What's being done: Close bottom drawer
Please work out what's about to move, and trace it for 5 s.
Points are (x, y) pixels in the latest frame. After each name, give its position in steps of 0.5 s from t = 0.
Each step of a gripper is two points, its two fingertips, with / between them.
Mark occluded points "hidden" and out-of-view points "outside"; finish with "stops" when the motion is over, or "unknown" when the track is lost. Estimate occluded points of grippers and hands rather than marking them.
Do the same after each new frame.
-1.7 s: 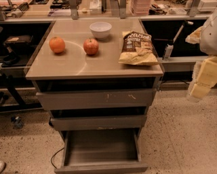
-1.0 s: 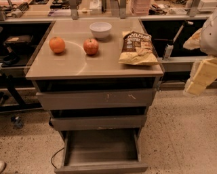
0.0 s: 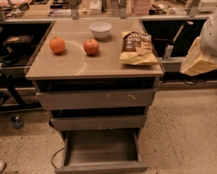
robot gripper with yellow fingers: (182, 72)/(181, 69) (182, 73)/(181, 69) (180, 91)/(179, 88) (176, 121)/(175, 117) (174, 139)/(173, 135) (167, 145)/(167, 141) (158, 154)/(158, 151) (148, 163)/(149, 160) (143, 166)/(143, 163) (137, 169)/(138, 167) (133, 173)/(133, 170)

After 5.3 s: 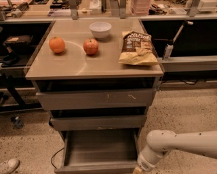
gray wooden drawer: (101, 151) (101, 151) (101, 151) (101, 151) (101, 151) (101, 151) (101, 151) (101, 151) (101, 151) (101, 147) (101, 146)
robot gripper with yellow fingers: (133, 173)/(133, 171) (130, 173)/(130, 172) (128, 173)/(128, 172) (127, 173)/(127, 173) (126, 173)/(126, 173) (126, 173)/(126, 173) (125, 173)/(126, 172) (126, 173)/(126, 172) (126, 173)/(126, 172) (122, 173)/(129, 165) (122, 173)/(129, 164)

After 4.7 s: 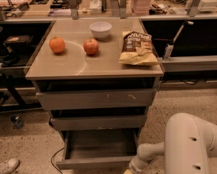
gray wooden drawer: (101, 146) (101, 145) (101, 145) (101, 145) (101, 145) (101, 145) (101, 145) (101, 145) (101, 142) (101, 138) (101, 138)
robot gripper with yellow fingers: (121, 173)/(130, 163) (122, 173)/(129, 165) (123, 173)/(128, 167) (125, 173)/(126, 172) (123, 172)/(124, 170) (121, 169)/(122, 167) (121, 168)/(122, 166) (121, 168)/(122, 166) (118, 171)/(124, 160) (115, 173)/(126, 153) (116, 173)/(125, 155)

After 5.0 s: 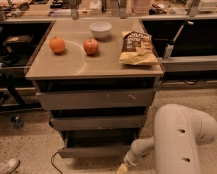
gray wooden drawer: (101, 138) (101, 138) (101, 138) (101, 138) (101, 138) (101, 138) (101, 138) (101, 138) (101, 134) (100, 131) (100, 131)
robot gripper with yellow fingers: (116, 173)/(125, 155) (119, 170)/(123, 163) (120, 167)/(121, 165) (118, 164)/(119, 162) (118, 160)/(118, 158) (117, 157)/(118, 155) (117, 156)/(118, 154) (117, 156)/(118, 154) (114, 161)/(120, 148) (112, 166)/(122, 144) (114, 162)/(120, 148)

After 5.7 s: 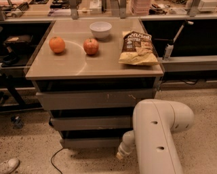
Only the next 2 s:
robot gripper with yellow fingers: (117, 157)/(118, 154) (116, 153)/(117, 151) (115, 150)/(115, 147) (113, 147)/(114, 145) (113, 147)/(114, 145)

